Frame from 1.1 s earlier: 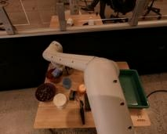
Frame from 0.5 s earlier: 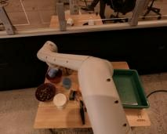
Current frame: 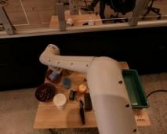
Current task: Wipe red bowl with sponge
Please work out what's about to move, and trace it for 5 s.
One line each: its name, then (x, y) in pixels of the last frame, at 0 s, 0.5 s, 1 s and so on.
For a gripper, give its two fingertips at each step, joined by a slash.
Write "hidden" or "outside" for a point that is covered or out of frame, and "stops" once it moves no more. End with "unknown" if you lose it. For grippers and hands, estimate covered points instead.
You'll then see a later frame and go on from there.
blue sponge: (54, 76) (58, 75) (56, 72) (52, 74) (54, 76) (59, 76) (56, 74) (53, 74) (55, 77) (60, 77) (57, 75)
red bowl: (54, 76) (54, 76) (55, 75) (54, 74) (52, 75) (55, 76) (56, 76) (55, 76) (53, 77) (55, 78) (57, 78)
robot's right gripper: (58, 72)/(57, 72) (62, 72)/(61, 71) (60, 69)/(59, 68) (55, 70)/(54, 69) (56, 73)/(56, 73) (63, 73)/(62, 72) (61, 70)/(60, 69) (55, 70)/(54, 70) (58, 75)/(57, 74) (64, 74)/(63, 73) (60, 71)/(59, 70)

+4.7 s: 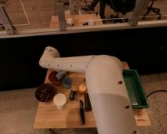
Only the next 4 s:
blue sponge: (61, 76) (55, 74) (57, 75) (58, 76) (59, 77) (54, 77) (54, 79) (57, 78) (55, 77)
robot's right gripper: (64, 72)/(63, 72) (58, 71)/(57, 70) (56, 74)/(55, 74) (61, 76)/(61, 76) (62, 73)/(61, 72) (56, 73)/(56, 72) (56, 77)/(55, 77) (61, 75)/(60, 75) (58, 72)/(57, 72)

